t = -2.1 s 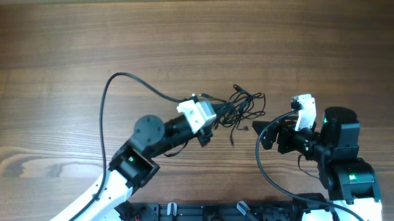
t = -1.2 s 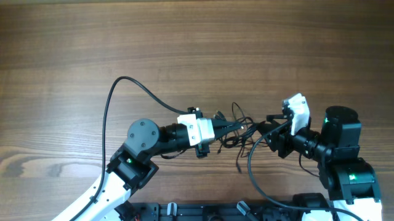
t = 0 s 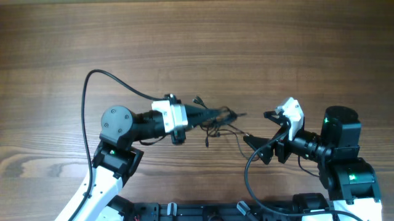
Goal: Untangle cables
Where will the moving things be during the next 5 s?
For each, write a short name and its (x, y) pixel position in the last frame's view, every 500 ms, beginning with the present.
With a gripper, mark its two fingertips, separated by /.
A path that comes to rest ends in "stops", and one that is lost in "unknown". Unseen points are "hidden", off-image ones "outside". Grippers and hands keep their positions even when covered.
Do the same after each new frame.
tangled black cables: (219, 122) (235, 141) (235, 126) (256, 100) (276, 95) (277, 96) (269, 96) (261, 100) (241, 107) (230, 115) (230, 115)
robot's left gripper: (217, 111)/(217, 111) (229, 133)/(229, 133) (237, 111)/(241, 136) (199, 104)/(223, 120) (220, 117)/(237, 132) (243, 115)/(260, 119) (257, 109)/(258, 110) (211, 71)/(212, 71) (213, 97)/(230, 116) (212, 88)/(235, 111) (236, 106)/(236, 106)
robot's right gripper: (245, 137)/(264, 115) (241, 155)/(251, 122) (248, 121)/(249, 120) (265, 98)/(265, 97) (287, 95)/(288, 95) (282, 97)/(283, 97) (277, 96)/(278, 96) (275, 100)/(275, 100) (256, 106)/(256, 106) (245, 119)/(245, 118) (245, 120)/(245, 120)

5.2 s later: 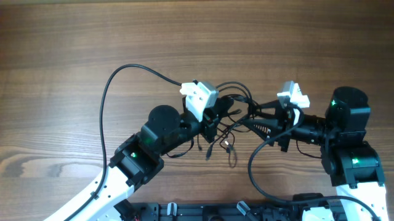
tangled black cables: (230, 115) (220, 99) (226, 99) (228, 100) (229, 104) (231, 108) (233, 113) (233, 114) (235, 117) (237, 118) (244, 121)
robot's left gripper: (232, 100)/(232, 100) (214, 86)/(214, 86) (219, 83)/(219, 83) (224, 87)/(224, 87) (228, 91)/(229, 91) (231, 95)/(231, 95) (237, 103)/(237, 103) (236, 101)/(237, 101) (239, 102)/(240, 102) (242, 106)/(243, 107) (235, 119)/(236, 121)
robot's right gripper: (244, 121)/(249, 109) (248, 108)/(268, 96) (250, 106)/(271, 96) (247, 109)/(267, 96) (251, 106)/(272, 96) (247, 112)/(266, 97) (245, 114)/(263, 97) (242, 122)/(258, 98) (241, 129)/(252, 101) (246, 108)/(266, 95) (269, 99)/(295, 104)

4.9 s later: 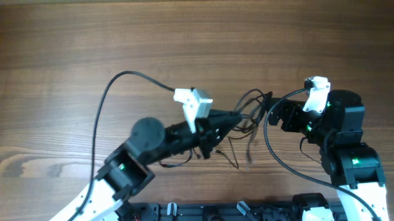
tangled black cables: (246, 121) (237, 119) (234, 119) (233, 121) (233, 122) (233, 122) (232, 122) (234, 120) (237, 114) (236, 114) (233, 128)
robot's left gripper: (240, 116)/(241, 117) (226, 117)/(231, 123) (226, 101)/(252, 115) (235, 104)/(259, 119) (224, 105)/(249, 116) (228, 107)/(248, 114) (221, 107)/(237, 106) (226, 99)/(240, 99) (235, 103)/(235, 103) (233, 88)/(233, 88) (232, 114)/(232, 114)
robot's right gripper: (267, 100)/(292, 103) (273, 98)/(298, 104) (280, 96)/(306, 109) (280, 95)/(306, 109) (280, 95)/(306, 109) (280, 95)/(306, 109) (280, 95)/(306, 109) (280, 95)/(307, 109) (280, 95)/(307, 108) (260, 100)/(287, 99) (250, 108)/(275, 97)

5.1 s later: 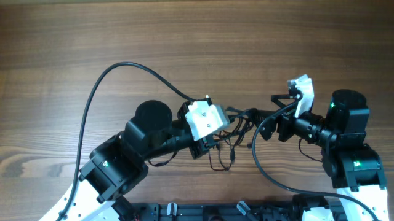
tangled black cables: (233, 130) (232, 129) (229, 118) (232, 124) (240, 128) (247, 135) (247, 147) (235, 127) (238, 103) (246, 101) (247, 106)
robot's left gripper: (233, 119)/(233, 119) (235, 114)/(235, 114) (227, 104)/(227, 104) (238, 125)/(238, 125) (247, 141)/(247, 141) (255, 151)/(255, 152) (255, 161)/(255, 161) (229, 92)/(229, 92) (238, 77)/(238, 77) (256, 65)/(256, 65) (267, 75)/(267, 75)
robot's right gripper: (248, 112)/(271, 98) (249, 104)/(270, 92) (246, 109)/(266, 92) (244, 112)/(262, 93) (243, 114)/(259, 93) (251, 104)/(274, 97) (275, 100)/(305, 106) (278, 94)/(304, 108) (248, 87)/(262, 93) (238, 97)/(239, 99) (238, 100)/(238, 100)

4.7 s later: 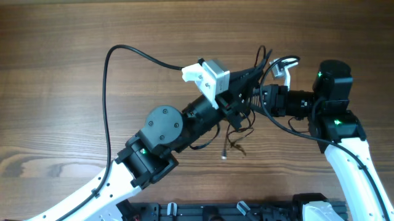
tangled black cables: (246, 103) (247, 107) (239, 107) (243, 112) (244, 122) (238, 134) (234, 135) (233, 119) (236, 111) (239, 108) (236, 106)
robot's left gripper: (261, 70)/(261, 70) (267, 74)/(267, 75) (212, 76)/(212, 76) (193, 89)/(229, 92) (217, 100)/(237, 121) (227, 115)/(240, 137) (240, 126)/(240, 126) (232, 99)/(232, 99) (245, 101)/(245, 102) (248, 98)/(249, 98) (246, 90)/(246, 90)
robot's right gripper: (238, 98)/(238, 100) (238, 100)/(238, 100) (252, 92)/(252, 92) (270, 98)/(270, 98) (258, 109)/(258, 109) (253, 123)/(253, 122) (255, 114)/(262, 105) (257, 112)/(277, 100) (255, 108)/(262, 103) (253, 106)/(258, 101) (252, 107)/(252, 107)

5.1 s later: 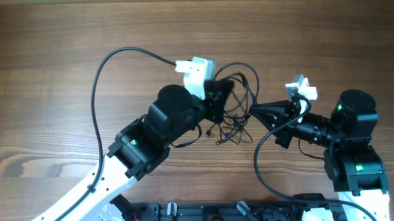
tangled black cables: (235, 106) (230, 100) (223, 99) (223, 110) (232, 126) (237, 130) (242, 123) stops
robot's left gripper: (233, 83)/(233, 83) (200, 77)/(200, 77) (221, 82)/(221, 82) (232, 96)/(232, 96) (245, 123)/(245, 123) (236, 97)/(252, 137) (206, 89)/(237, 110) (221, 95)/(243, 122) (194, 88)/(217, 97) (214, 87)/(236, 102) (217, 86)/(235, 96)
robot's right gripper: (251, 109)/(251, 108) (258, 99)/(259, 99) (273, 92)/(293, 105) (247, 103)/(264, 91) (247, 123)/(262, 100) (254, 114)/(254, 113) (258, 105)/(258, 105) (255, 109)/(255, 109) (255, 110)/(255, 110) (259, 106)/(259, 106) (259, 106)/(259, 106)

